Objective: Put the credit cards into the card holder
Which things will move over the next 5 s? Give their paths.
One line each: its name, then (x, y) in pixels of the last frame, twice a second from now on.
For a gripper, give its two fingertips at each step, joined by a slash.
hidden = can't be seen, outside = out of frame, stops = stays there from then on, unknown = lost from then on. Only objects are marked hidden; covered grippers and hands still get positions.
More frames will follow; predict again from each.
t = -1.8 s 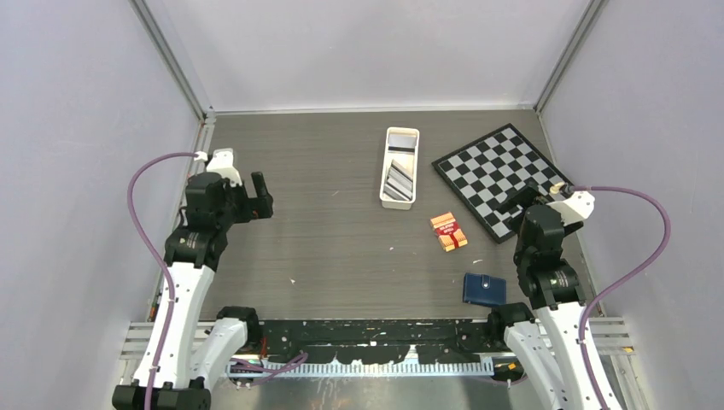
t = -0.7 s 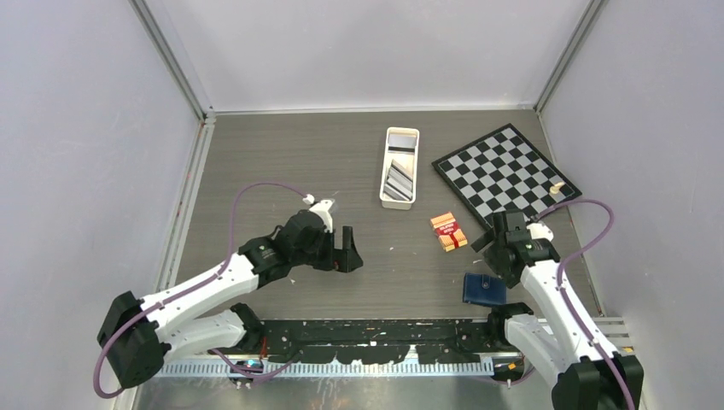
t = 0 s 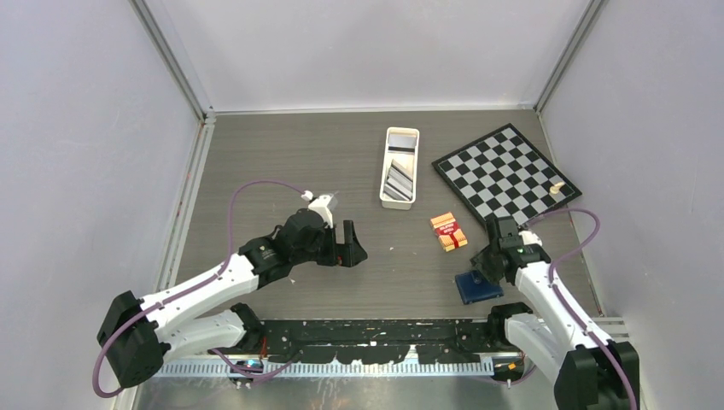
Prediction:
blue card holder wallet: (478, 287) (435, 278) (418, 272) stops
robot's left gripper: (339, 252)/(366, 254) (337, 249)/(365, 251) (341, 253)/(368, 255) (381, 254)/(403, 257) (399, 265)/(406, 266) (401, 266)/(401, 267) (398, 267)/(399, 267) (395, 259)/(408, 262) (404, 262)/(415, 266) stops
robot's right gripper: (474, 266)/(481, 274) (426, 257)/(430, 261) (415, 238)/(430, 246) (437, 262)/(452, 272) (417, 259)/(430, 269) (414, 260)/(426, 270) (412, 264)/(417, 268) (417, 263)/(418, 263) stops

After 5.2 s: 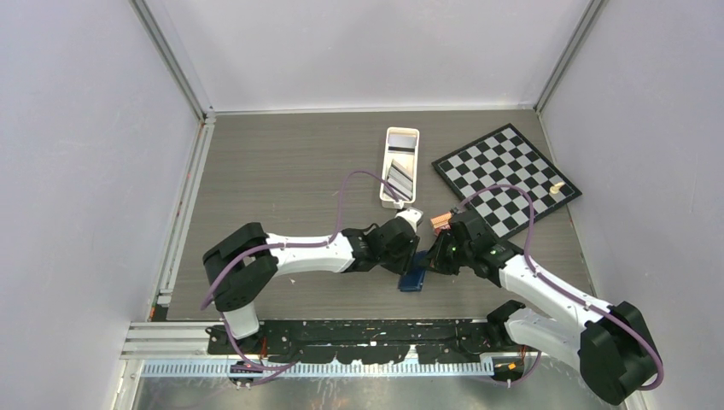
robot's left gripper: (402, 261)/(411, 265) (402, 263)/(408, 265) (408, 266)/(412, 268) (406, 266)/(415, 270) (405, 266)/(417, 271) (409, 268)/(414, 270) (408, 266)/(409, 267) (393, 265)/(393, 266) (381, 265)/(381, 266) (369, 266)/(379, 270) (372, 263)/(391, 271)
robot's right gripper: (420, 265)/(421, 265) (420, 265)/(421, 265) (422, 266)/(422, 267) (423, 267)/(423, 268) (423, 269)/(424, 269) (423, 268)/(423, 269) (422, 268)/(422, 268) (422, 266)/(422, 266) (418, 266)/(432, 272) stops

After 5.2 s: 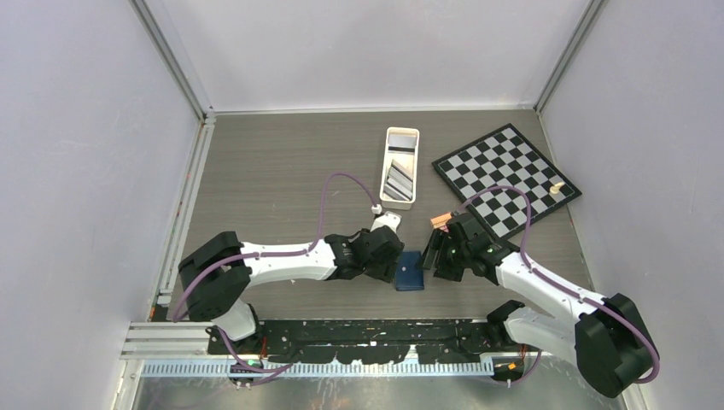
robot's left gripper: (374, 263)/(393, 271) (383, 270)/(385, 271) (391, 263)/(392, 263) (393, 260)/(394, 260) (392, 260)/(393, 261) (389, 260)/(390, 261) (386, 257)/(387, 257) (363, 260)/(365, 260) (354, 251)/(373, 255) (373, 257)/(395, 260) (376, 255)/(398, 257)
robot's right gripper: (417, 266)/(434, 274) (416, 267)/(435, 274) (419, 265)/(438, 272) (405, 260)/(421, 267) (403, 266)/(419, 271) (412, 266)/(421, 268) (419, 267)/(428, 269) (416, 265)/(419, 266) (419, 264)/(420, 264) (413, 264)/(415, 264) (412, 262)/(414, 262)

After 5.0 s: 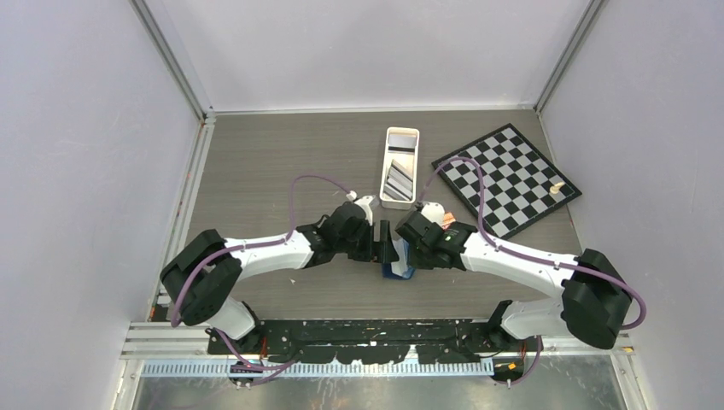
robot's left gripper: (376, 255)/(398, 257) (379, 254)/(400, 254) (386, 257)/(387, 257) (384, 258)/(385, 258) (382, 259)/(384, 259) (382, 260)/(383, 260) (381, 260)/(383, 260) (369, 259)/(380, 259) (355, 253)/(371, 253) (357, 224)/(375, 227) (375, 196)/(397, 200)
robot's right gripper: (412, 262)/(414, 262) (411, 262)/(413, 263) (414, 262)/(416, 262) (435, 260)/(450, 263) (417, 253)/(425, 253) (401, 260)/(407, 259) (400, 262)/(407, 261) (400, 263)/(410, 262) (399, 263)/(412, 262) (398, 237)/(422, 237) (421, 207)/(446, 210)

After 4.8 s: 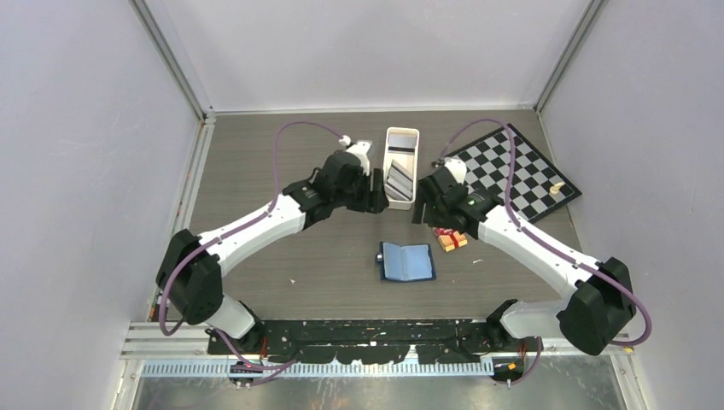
robot's left gripper: (369, 199)/(388, 203) (368, 222)/(391, 224) (372, 247)/(393, 246) (382, 249)/(393, 248) (388, 249)/(390, 249) stops
robot's right gripper: (418, 217)/(444, 220) (410, 192)/(437, 191) (397, 190)/(421, 181) (392, 191)/(412, 179) (394, 193)/(412, 178) (399, 189)/(409, 180) (401, 186)/(405, 182) (402, 184)/(402, 184) (401, 182)/(401, 182) (399, 175)/(399, 175) (402, 165)/(402, 165)

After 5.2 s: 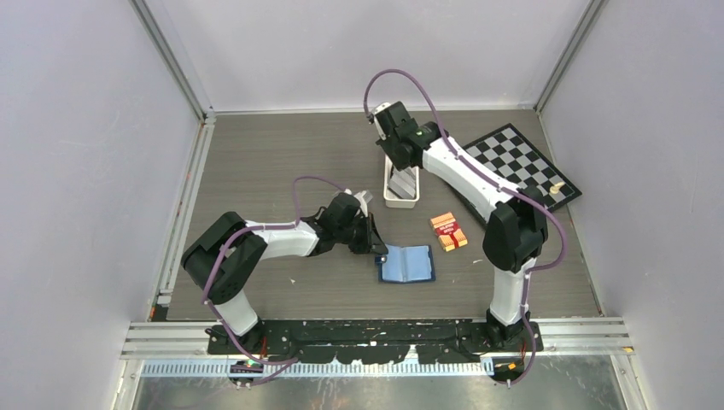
grey credit card with black stripe: (404, 176) (404, 176) (404, 174) (404, 174) (404, 176) (405, 178) (406, 223) (398, 265) stops
robot's right gripper: (404, 160)/(404, 160) (409, 170)/(409, 170) (407, 165)/(407, 165) (407, 170)/(407, 170) (407, 173)/(410, 171) (410, 173)/(410, 173) (407, 233)/(407, 233) (398, 261)/(398, 261) stops

